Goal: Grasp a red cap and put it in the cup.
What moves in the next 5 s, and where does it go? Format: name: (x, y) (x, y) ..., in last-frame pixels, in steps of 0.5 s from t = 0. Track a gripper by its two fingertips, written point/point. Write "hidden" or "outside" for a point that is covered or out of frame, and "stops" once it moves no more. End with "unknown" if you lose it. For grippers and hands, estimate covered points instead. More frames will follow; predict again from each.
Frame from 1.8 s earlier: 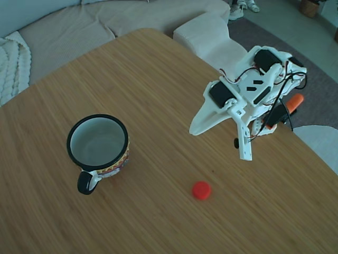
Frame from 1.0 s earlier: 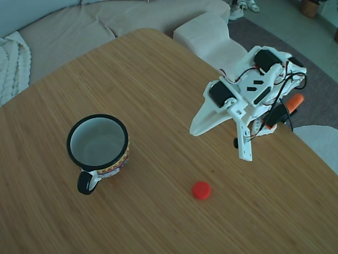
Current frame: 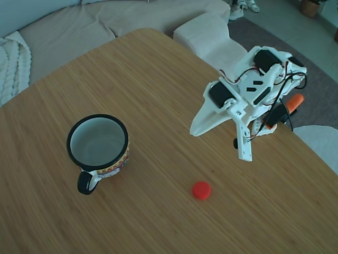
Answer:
gripper: (192, 135)/(192, 135) (194, 135)/(194, 135) (186, 133)/(169, 128) (197, 145)/(165, 155) (208, 158)/(179, 181) (210, 165)/(184, 192) (202, 176)/(175, 203) (210, 186)/(188, 215) (208, 187)/(186, 216) (210, 178)/(188, 206) (211, 178)/(189, 205)

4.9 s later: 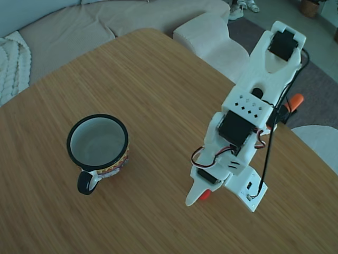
red cap: (202, 190) (202, 190) (202, 190) (203, 190) (202, 191) (206, 186) (207, 184) (207, 184) (204, 182) (200, 179) (196, 170)
gripper: (211, 178)/(189, 206) (212, 177)/(191, 205) (212, 177)/(191, 205) (212, 177)/(191, 205) (212, 178)/(190, 205) (211, 180)/(200, 194) (211, 180)/(201, 192) (211, 180)/(201, 192) (210, 181)/(203, 190) (204, 178)/(196, 186) (199, 170)/(190, 178)

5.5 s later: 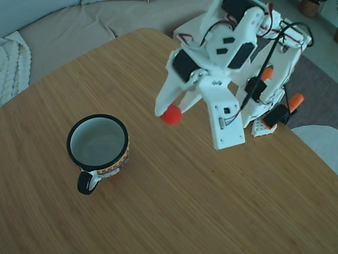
red cap: (171, 114) (135, 87) (111, 97) (109, 118) (108, 130) (106, 139) (98, 123) (98, 132) (96, 152) (101, 154) (101, 154)
gripper: (172, 118)/(160, 118) (138, 86)/(124, 83) (112, 106)/(98, 104) (114, 124)/(100, 125) (113, 133)/(99, 135) (109, 143)/(95, 144) (101, 121)/(87, 120) (103, 126)/(89, 126) (103, 125)/(68, 126) (114, 134)/(78, 138) (151, 131)/(114, 139)

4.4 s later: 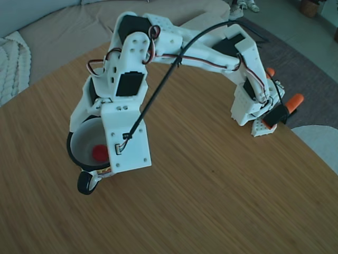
gripper: (107, 130)/(71, 132) (138, 133)/(100, 139) (176, 125)/(144, 132) (197, 126)/(173, 133) (199, 132)/(178, 136) (201, 131)/(180, 133) (200, 133)/(179, 132) (195, 137)/(174, 136) (196, 137)/(177, 135) (196, 142)/(179, 139) (196, 142)/(179, 138)

